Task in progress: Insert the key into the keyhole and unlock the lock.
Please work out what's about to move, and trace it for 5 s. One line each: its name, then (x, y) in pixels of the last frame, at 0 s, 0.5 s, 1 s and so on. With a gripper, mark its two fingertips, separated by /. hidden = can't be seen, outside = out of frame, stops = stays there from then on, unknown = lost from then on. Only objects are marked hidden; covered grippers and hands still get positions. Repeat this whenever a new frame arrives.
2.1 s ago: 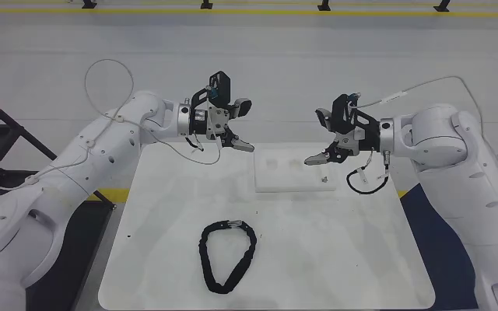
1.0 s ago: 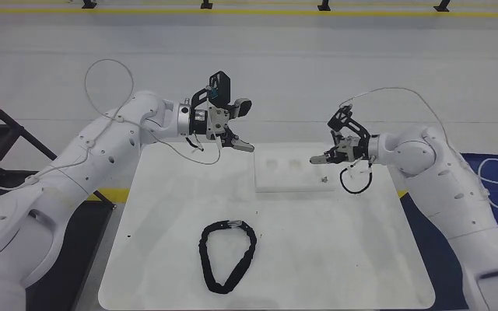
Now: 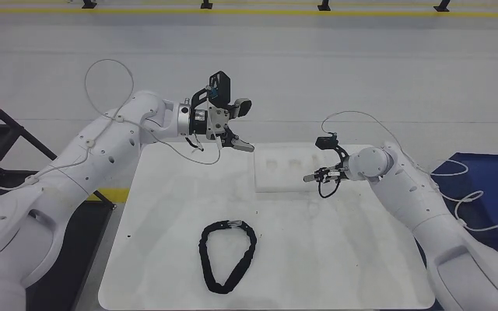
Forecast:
small metal key: (324, 180) (324, 180) (324, 180) (324, 180) (324, 180) (322, 175) (316, 168) (310, 167) (322, 158) stops
robot's left gripper: (251, 105)/(253, 152) (251, 105)/(253, 152) (251, 105)/(253, 152) (251, 105)/(253, 152) (251, 105)/(253, 152) (251, 105)/(253, 152) (251, 105)/(253, 152) (251, 105)/(253, 152) (251, 105)/(253, 152) (249, 108)/(253, 153) (237, 150)/(239, 191)
robot's right gripper: (303, 180)/(333, 176) (304, 179)/(334, 176) (306, 179)/(335, 179) (314, 179)/(330, 180) (321, 181)/(325, 181) (324, 176)/(324, 176) (316, 167)/(317, 167) (307, 169)/(308, 169) (326, 159)/(326, 159) stops

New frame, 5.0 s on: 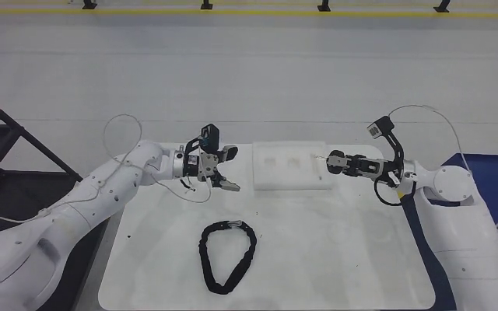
small metal key: (322, 158) (322, 158) (322, 158) (322, 158) (322, 158) (322, 158) (322, 158) (322, 158) (317, 169) (312, 183) (310, 191)
black chain lock: (227, 256) (227, 256) (227, 256) (227, 256) (227, 256) (227, 256) (228, 255) (229, 253) (242, 235) (256, 220) (260, 214)
robot's left gripper: (237, 150)/(239, 191) (235, 184)/(233, 225) (233, 194)/(230, 233) (233, 195)/(231, 235) (229, 200)/(226, 243) (233, 208)/(229, 245) (234, 222)/(234, 224) (238, 215)/(238, 217) (253, 203)/(253, 205) (267, 195)/(267, 198) (268, 195)/(268, 197)
robot's right gripper: (326, 160)/(326, 160) (326, 160)/(326, 160) (326, 160)/(326, 160) (326, 160)/(326, 160) (326, 160)/(326, 160) (326, 160)/(326, 160) (326, 160)/(326, 160) (326, 160)/(326, 160) (317, 170)/(317, 170) (314, 188)/(314, 188) (313, 188)/(314, 188)

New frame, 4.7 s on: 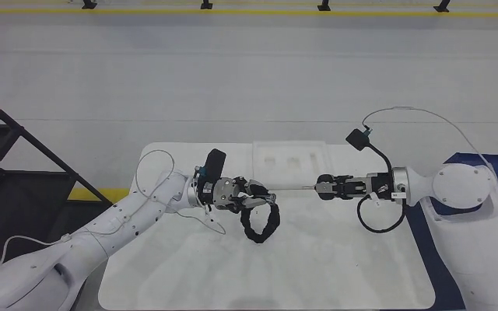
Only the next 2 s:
small metal key: (311, 187) (310, 194) (300, 201) (304, 201) (295, 213)
black chain lock: (261, 218) (260, 211) (269, 215) (271, 215) (273, 218)
robot's left gripper: (268, 195)/(268, 197) (268, 193)/(268, 196) (280, 195)/(280, 198) (282, 198)/(282, 200) (282, 199)/(282, 202)
robot's right gripper: (314, 188)/(314, 188) (312, 194)/(313, 194) (301, 202)/(302, 202) (303, 200)/(303, 200) (296, 216)/(297, 216)

